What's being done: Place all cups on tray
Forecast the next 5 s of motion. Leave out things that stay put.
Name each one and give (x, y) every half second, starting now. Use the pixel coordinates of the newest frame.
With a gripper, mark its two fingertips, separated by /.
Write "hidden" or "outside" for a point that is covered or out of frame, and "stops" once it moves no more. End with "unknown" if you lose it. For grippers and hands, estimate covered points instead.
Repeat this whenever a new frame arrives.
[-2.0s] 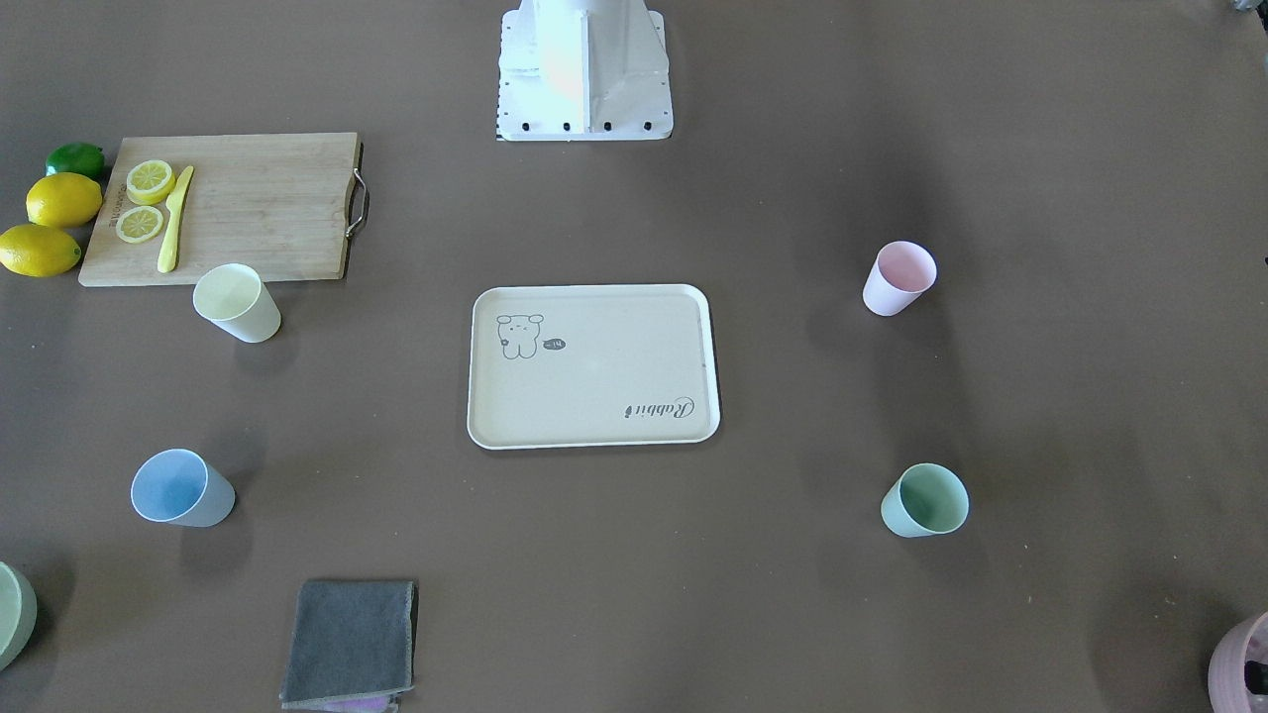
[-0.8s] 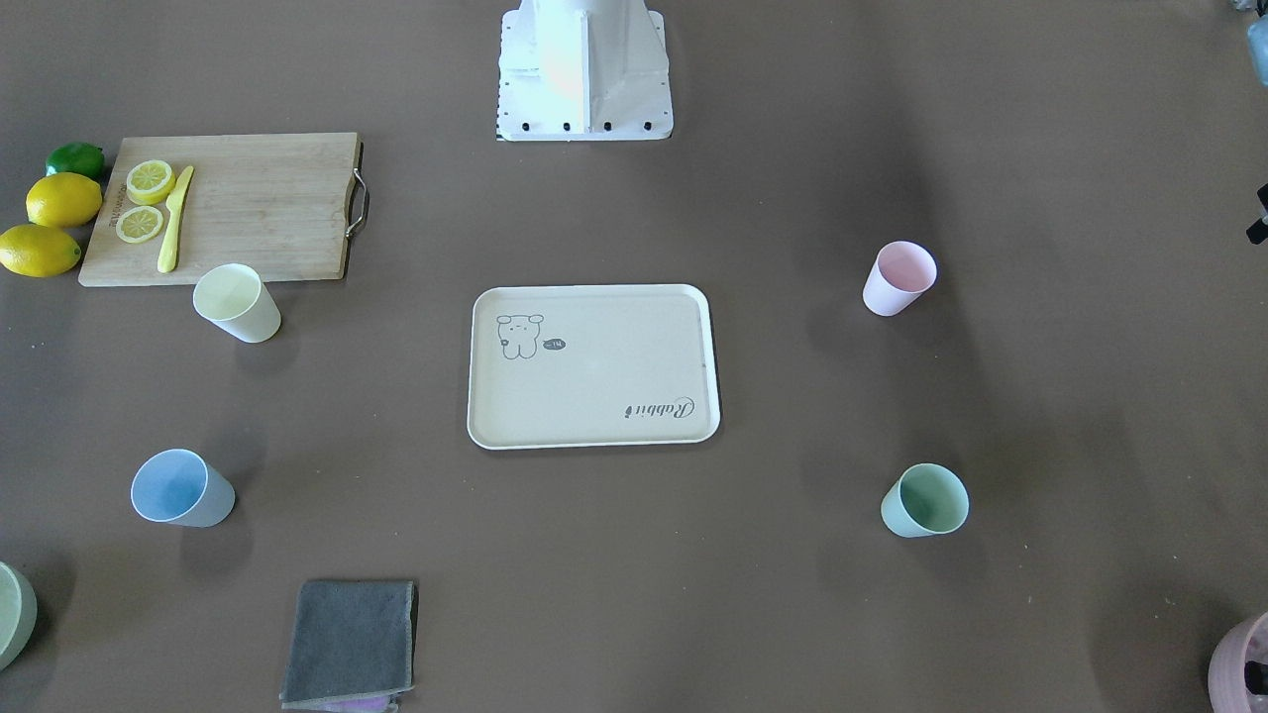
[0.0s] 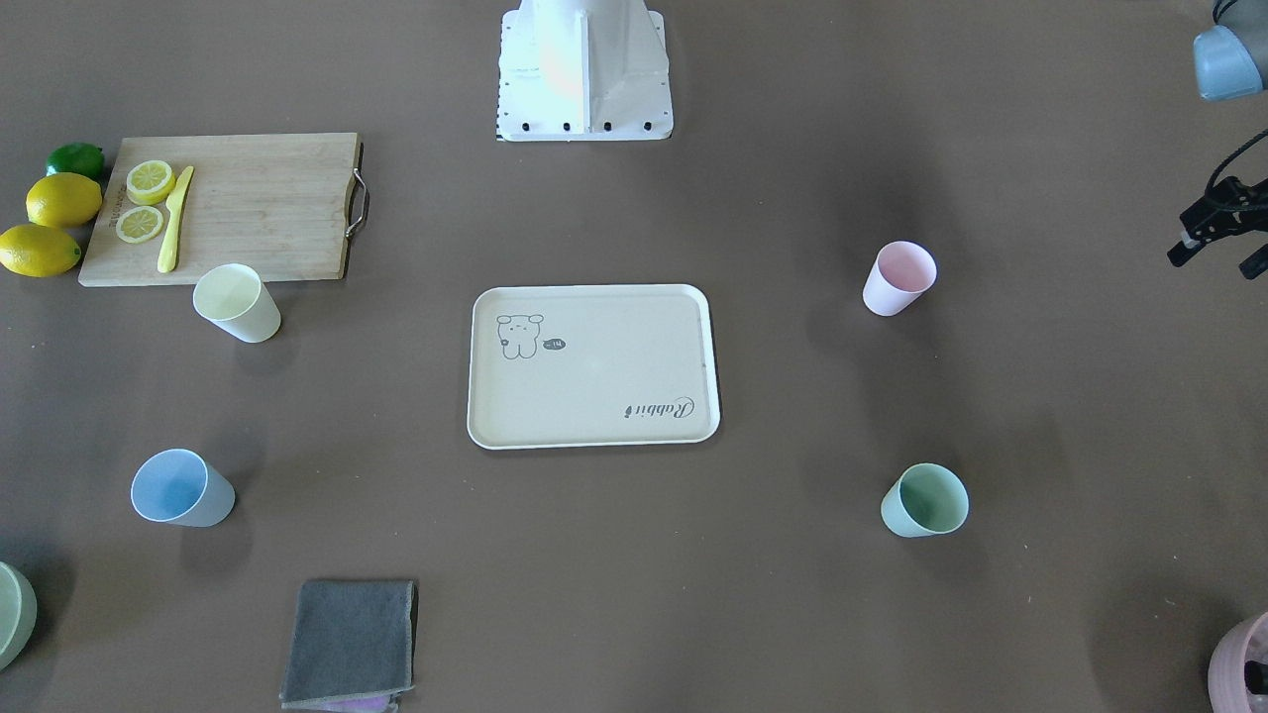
cream cup: (236, 303) (236, 303) (236, 303) (236, 303) (252, 307) (298, 319) (350, 329) (429, 327) (483, 320) (505, 317) (505, 317)
pink cup: (900, 277) (900, 277) (900, 277) (900, 277) (900, 277) (900, 277) (899, 277) (856, 283) (781, 297) (715, 303) (682, 304)
robot's left gripper: (1235, 279)/(1169, 266) (1116, 300)/(1053, 290) (1054, 308)/(990, 301) (1011, 311)/(946, 307) (972, 300)/(907, 296) (966, 274)/(903, 269) (947, 270)/(900, 267) (892, 277)/(890, 277) (811, 290)/(809, 290) (728, 300)/(726, 300) (697, 301)/(695, 301)
robot's right gripper: outside (103, 281)/(28, 298) (195, 284)/(123, 300) (233, 297)/(173, 310) (230, 315)/(226, 316) (270, 328)/(268, 328) (323, 338)/(321, 338) (427, 342)/(424, 342) (474, 328)/(472, 329) (486, 323)/(474, 325) (410, 352)/(340, 360)

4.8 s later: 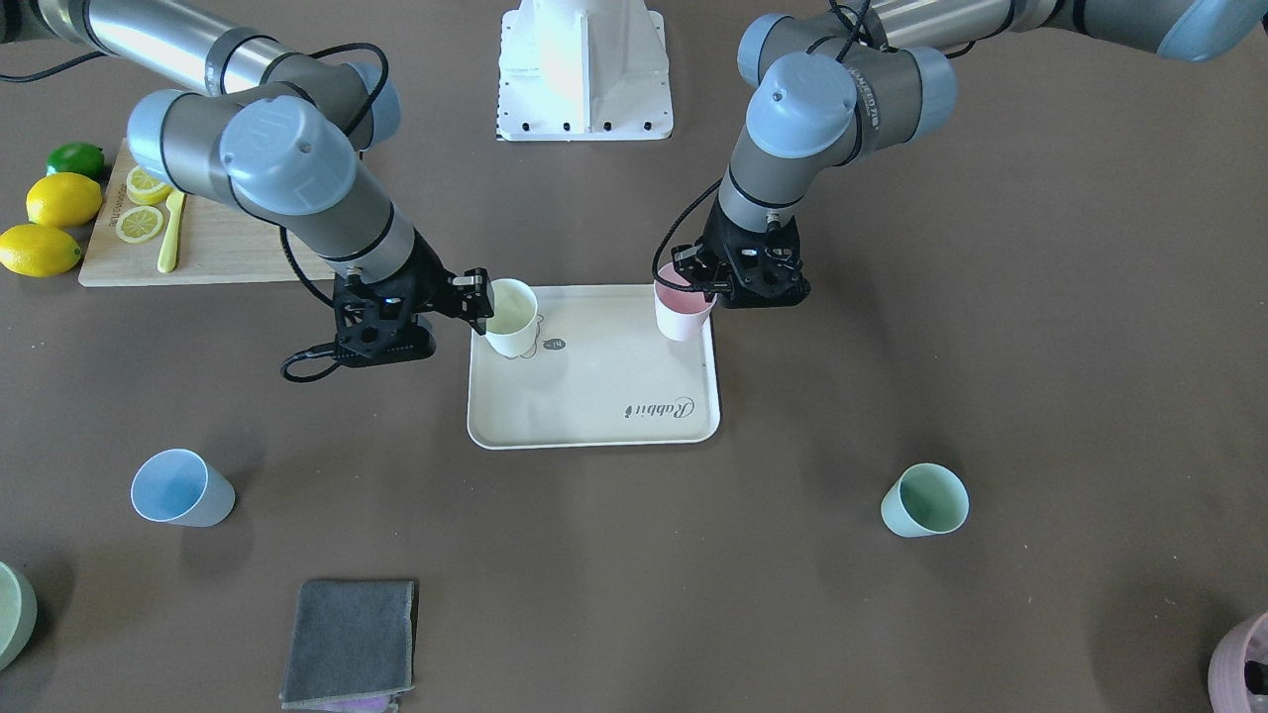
blue cup: (182, 489) (182, 489) (182, 489) (203, 487) (246, 481) (305, 464) (418, 407) (504, 365) (515, 367) stops
green cup: (925, 501) (925, 501) (925, 501) (925, 501) (925, 501) (925, 501) (925, 501) (918, 500) (890, 498) (818, 468) (716, 417)
robot's left gripper: (704, 298)/(702, 298) (692, 305)/(687, 306) (705, 305)/(656, 307) (737, 317)/(665, 321) (877, 374)/(801, 374) (985, 422)/(908, 424) (1006, 478)/(929, 484) (991, 498)/(926, 503) (932, 501)/(929, 501) (831, 473)/(830, 473) (737, 419)/(735, 419)
robot's right gripper: (478, 330)/(433, 336) (266, 412)/(183, 423) (152, 485)/(67, 491) (189, 470)/(109, 475) (186, 473)/(157, 474) (289, 463)/(287, 463) (439, 389)/(437, 389) (479, 360)/(476, 360) (479, 375)/(427, 379) (415, 398)/(338, 400) (370, 418)/(292, 420)

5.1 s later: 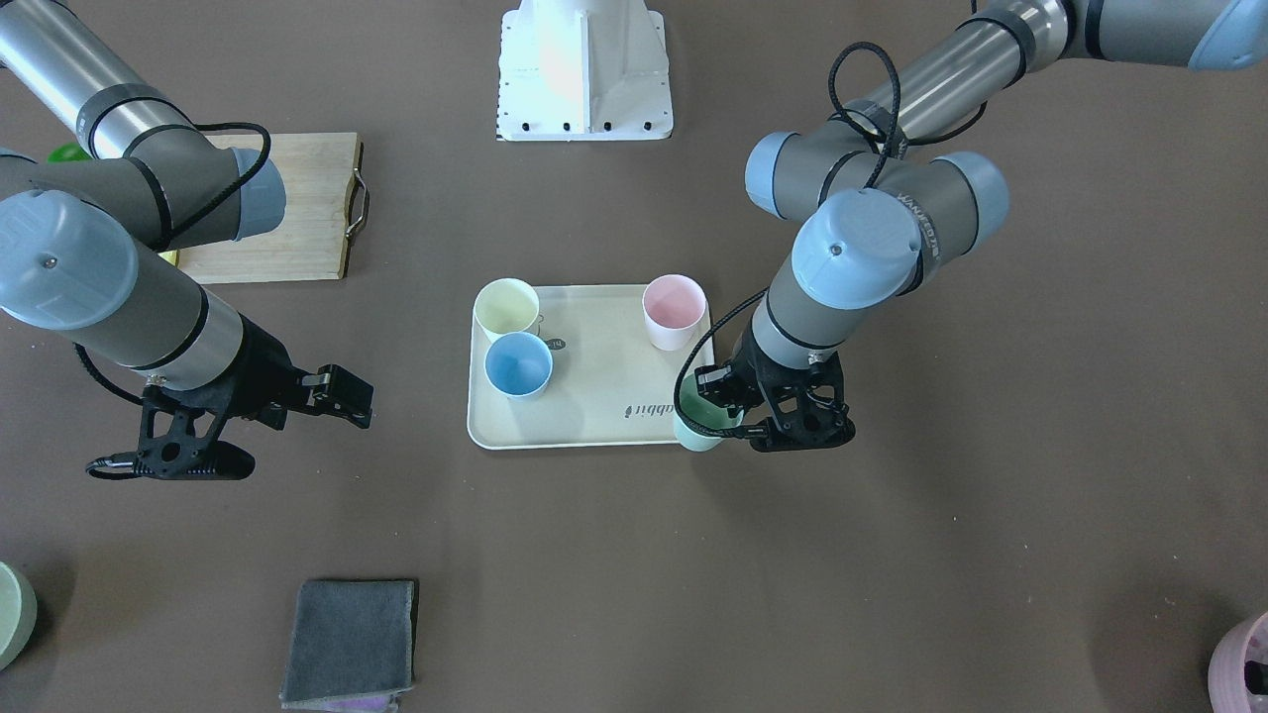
green cup: (705, 412) (687, 398) stops
robot's left gripper: (730, 415)/(729, 415) (707, 389)/(690, 390) (744, 383)/(674, 384) (932, 372)/(850, 365) (1214, 363)/(1121, 345) outside/(1243, 299) outside outside stops
robot's right gripper: (367, 420)/(289, 421) (330, 432)/(251, 435) (292, 442)/(211, 444) (116, 458)/(23, 465) outside outside outside stops

